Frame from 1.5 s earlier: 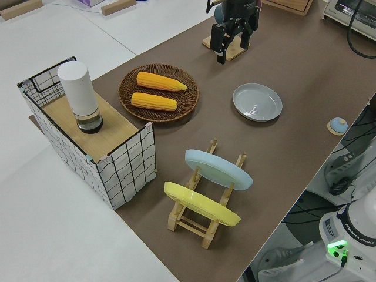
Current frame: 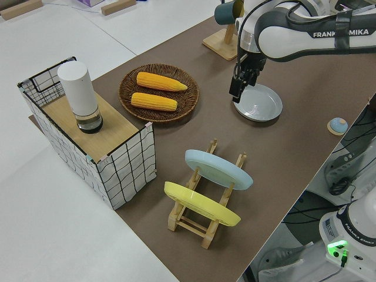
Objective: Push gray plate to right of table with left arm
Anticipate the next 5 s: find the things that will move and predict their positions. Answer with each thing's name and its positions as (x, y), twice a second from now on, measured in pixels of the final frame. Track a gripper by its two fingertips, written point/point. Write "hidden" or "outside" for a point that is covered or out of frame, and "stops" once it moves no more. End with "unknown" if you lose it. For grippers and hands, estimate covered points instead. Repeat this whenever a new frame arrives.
gray plate: (257, 102) (257, 102) (257, 102) (257, 102) (257, 102) (258, 102) (261, 100) (267, 96) (273, 92) (280, 87) (289, 81)
robot's left gripper: (250, 87)/(236, 102) (253, 97)/(241, 113) (253, 105)/(242, 121) (255, 107)/(245, 123) (254, 110)/(244, 125) (250, 118)/(248, 123) (250, 117)/(250, 118) (255, 113)/(255, 114) (267, 108)/(266, 108) (278, 102)/(278, 102) (286, 96)/(286, 96)

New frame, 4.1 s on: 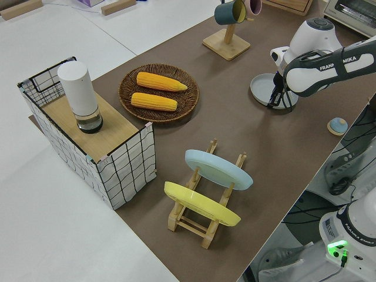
gray plate: (274, 91) (283, 85) (291, 79) (297, 74) (302, 69) (309, 65) (316, 62) (322, 59) (325, 57) stops
robot's left gripper: (269, 106)/(269, 107) (281, 100)/(281, 101) (287, 95)/(287, 95) (295, 89)/(295, 90) (301, 84)/(301, 84) (308, 79)/(308, 79) (317, 75)/(317, 75) (324, 72)/(324, 73) (327, 71)/(327, 71) (326, 70)/(327, 74) (325, 62)/(328, 75)

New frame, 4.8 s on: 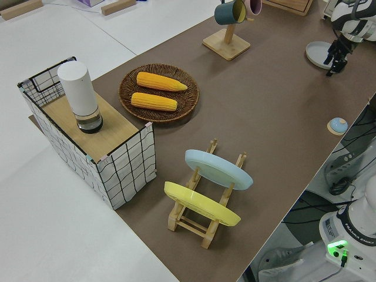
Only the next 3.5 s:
robot's left gripper: (324, 65)/(327, 76) (323, 62)/(325, 74) (316, 45)/(317, 56) (302, 26)/(301, 36) (275, 19)/(268, 29) (248, 30)/(236, 42) (238, 39)/(220, 50) (235, 36)/(214, 46)

